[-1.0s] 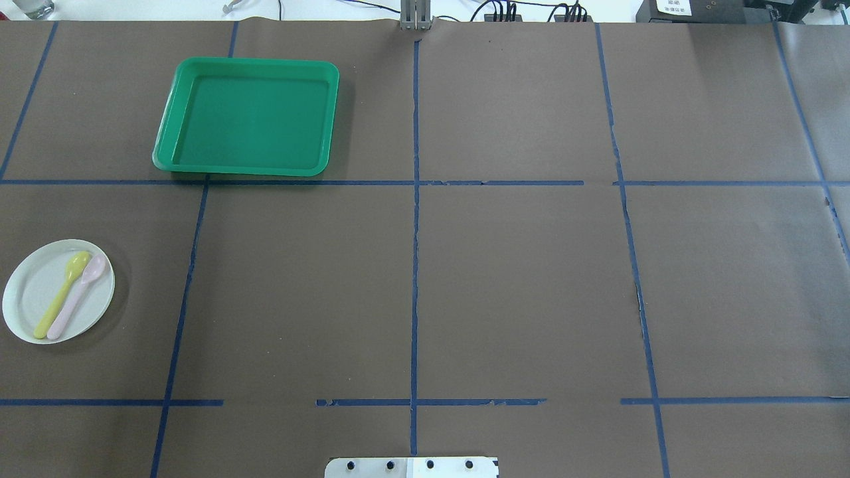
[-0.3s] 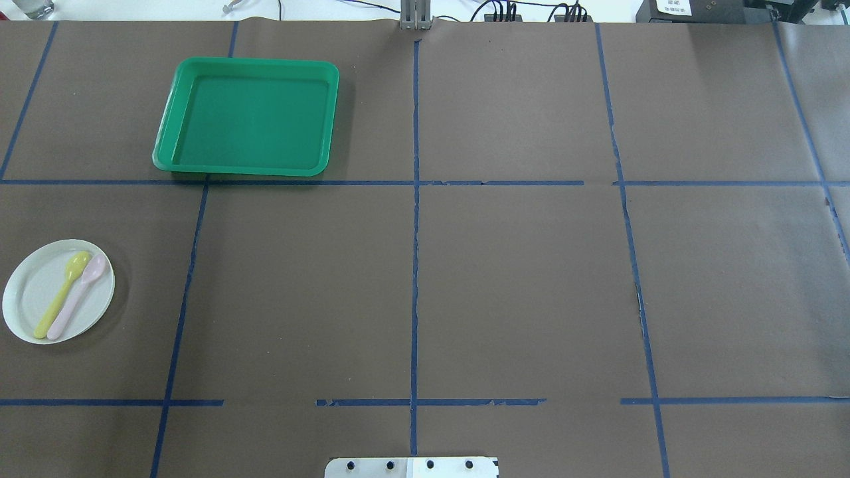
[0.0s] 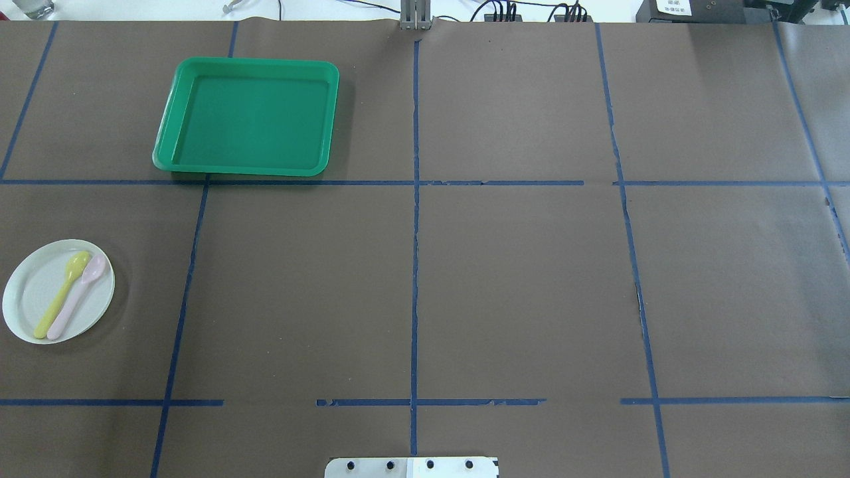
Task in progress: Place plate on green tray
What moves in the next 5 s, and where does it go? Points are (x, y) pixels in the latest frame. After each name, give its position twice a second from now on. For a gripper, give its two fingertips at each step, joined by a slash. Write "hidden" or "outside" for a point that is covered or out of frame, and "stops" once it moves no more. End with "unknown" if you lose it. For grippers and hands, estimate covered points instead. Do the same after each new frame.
white plate with two spoons: (58, 291) (58, 291) (58, 291) (58, 291) (58, 291) (58, 291) (58, 291) (81, 276) (137, 239) (199, 170) (223, 127)
robot's left gripper: outside outside outside outside/(9, 269) outside/(28, 280) outside/(32, 285) outside/(30, 287) (17, 287)/(24, 287) (76, 259)/(77, 258) (152, 195)/(153, 194) (185, 149)/(186, 149)

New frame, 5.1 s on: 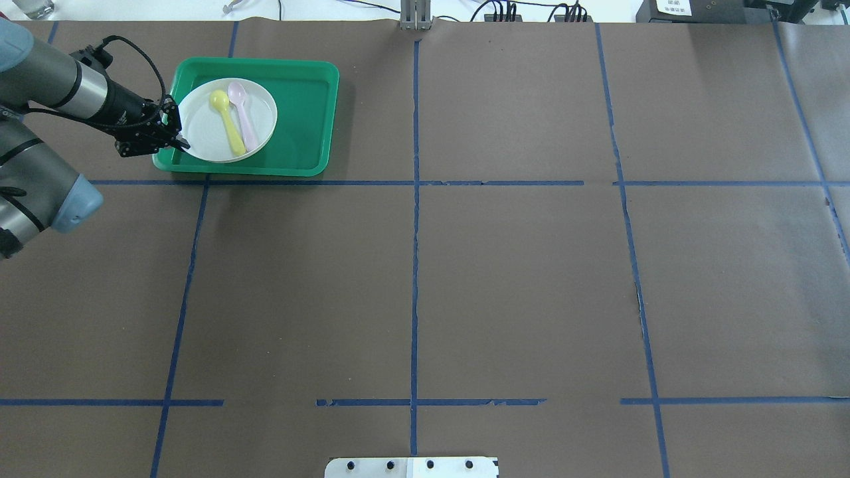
white plate with two spoons: (227, 119) (239, 99) (245, 98) (248, 106) stops
robot's left gripper: (186, 147)/(187, 146) (203, 124)/(203, 123) (198, 129)/(211, 118) (111, 149)/(154, 134) outside outside outside outside outside outside outside

